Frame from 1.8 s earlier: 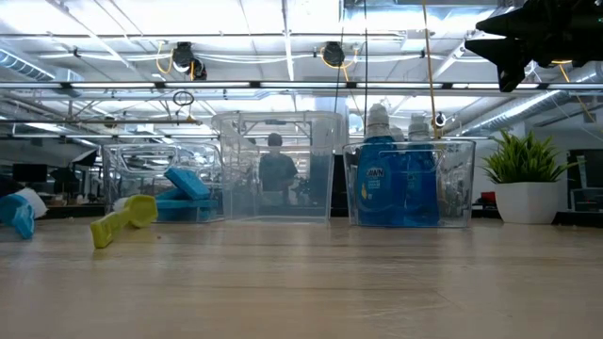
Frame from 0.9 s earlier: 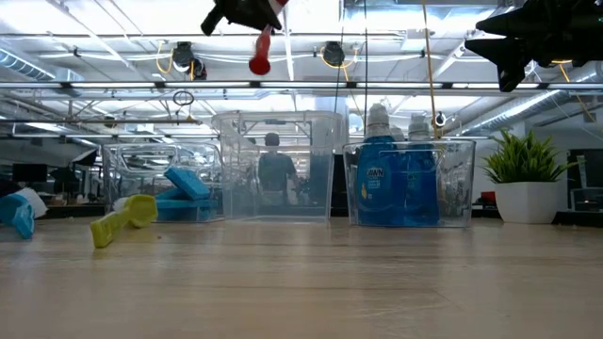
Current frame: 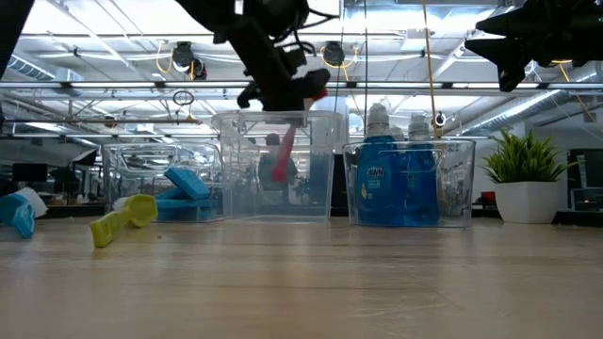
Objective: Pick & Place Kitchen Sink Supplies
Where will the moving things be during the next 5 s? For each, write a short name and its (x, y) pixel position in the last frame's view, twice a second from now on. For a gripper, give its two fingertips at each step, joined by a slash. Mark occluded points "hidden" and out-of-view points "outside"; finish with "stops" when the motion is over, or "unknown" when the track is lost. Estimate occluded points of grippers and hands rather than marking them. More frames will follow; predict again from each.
red dish brush: (295, 133) (290, 149) (287, 162) (293, 167) (299, 172) stops
robot's left gripper: (299, 123)/(302, 122) (294, 141)/(297, 140) (288, 151)/(295, 149) (286, 150)/(301, 147) (273, 98)/(294, 90) (254, 64)/(271, 53) (224, 68)/(240, 57) (146, 85)/(173, 75) (86, 75)/(124, 68) (22, 98)/(71, 100) outside/(51, 186)

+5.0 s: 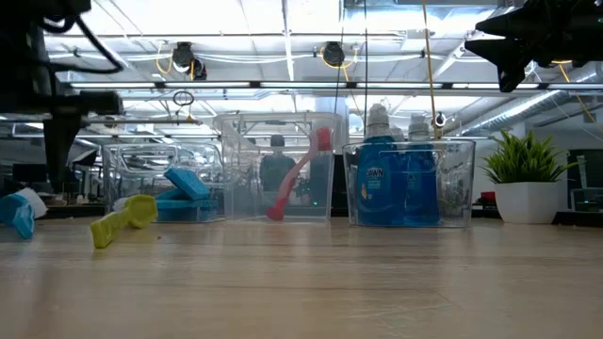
blue dish brush: (21, 213) (17, 213) (13, 213) hidden hidden hidden hidden (179, 2) (244, 13) (272, 53) (286, 108)
robot's left gripper: outside/(51, 186) (0, 235)/(53, 227) (17, 230)/(24, 229) (2, 213)/(7, 212) outside outside outside outside (261, 11)/(262, 9) (284, 45)/(286, 44) (304, 107)/(305, 106)

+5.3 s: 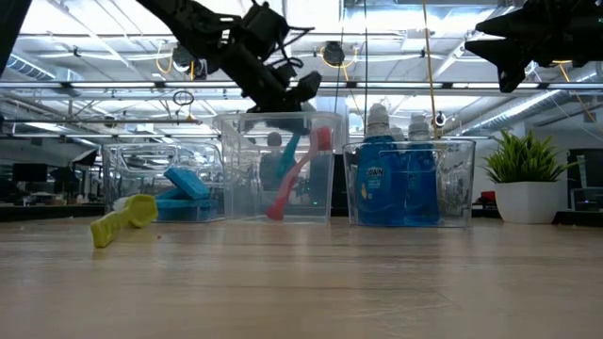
blue dish brush: (294, 141) (286, 151) (283, 163) (273, 208) stops
robot's left gripper: (306, 130)/(307, 130) (295, 149)/(297, 149) (295, 148)/(298, 147) (292, 148)/(306, 144) (282, 97)/(303, 86) (260, 59)/(279, 39) (201, 70)/(229, 41) (98, 84)/(147, 62) outside outside outside

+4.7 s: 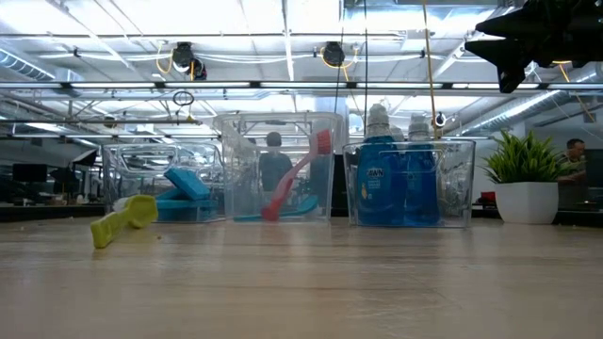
dark gray dish brush: hidden hidden hidden hidden hidden hidden hidden hidden hidden (44, 148) (116, 34)
robot's left gripper: outside outside outside outside outside outside outside outside outside (2, 177)/(19, 176) (158, 27)/(164, 18)

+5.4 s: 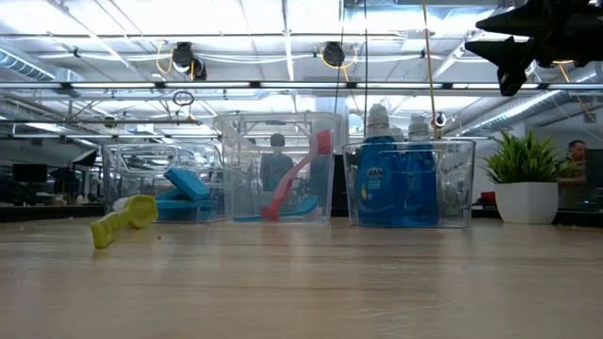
dark gray dish brush: hidden hidden (224, 9) (253, 43) (269, 80) (284, 124) (275, 140) (266, 155) (261, 173) (260, 193) (259, 209)
robot's left gripper: outside outside outside (247, 41)/(252, 39) (271, 77)/(276, 75) (291, 123)/(296, 122) (288, 134)/(294, 132) (282, 143)/(291, 141) (278, 132)/(298, 126) (273, 65)/(291, 53) (252, 61)/(267, 43)

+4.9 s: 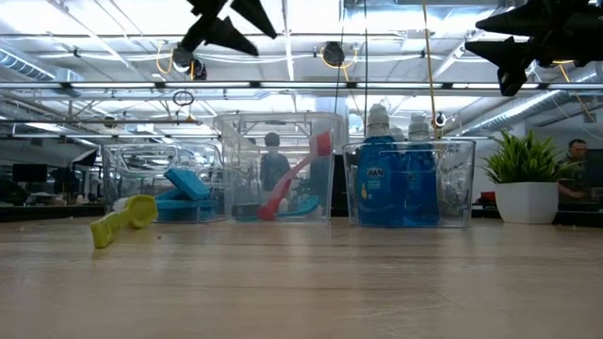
yellow-green dish brush: (124, 219) (124, 219) (124, 219) (124, 219) (124, 219) (117, 221) (103, 201) (109, 136) (172, 57) (223, 80) (269, 34)
robot's left gripper: (260, 53)/(275, 37) (189, 77)/(210, 55) (119, 86)/(154, 69) (106, 157)/(147, 151) (90, 208)/(131, 210) (89, 248)/(124, 247) (79, 233)/(85, 233) (151, 149)/(153, 146) (227, 58)/(227, 53) (254, 91)/(256, 87) (275, 45)/(277, 44)

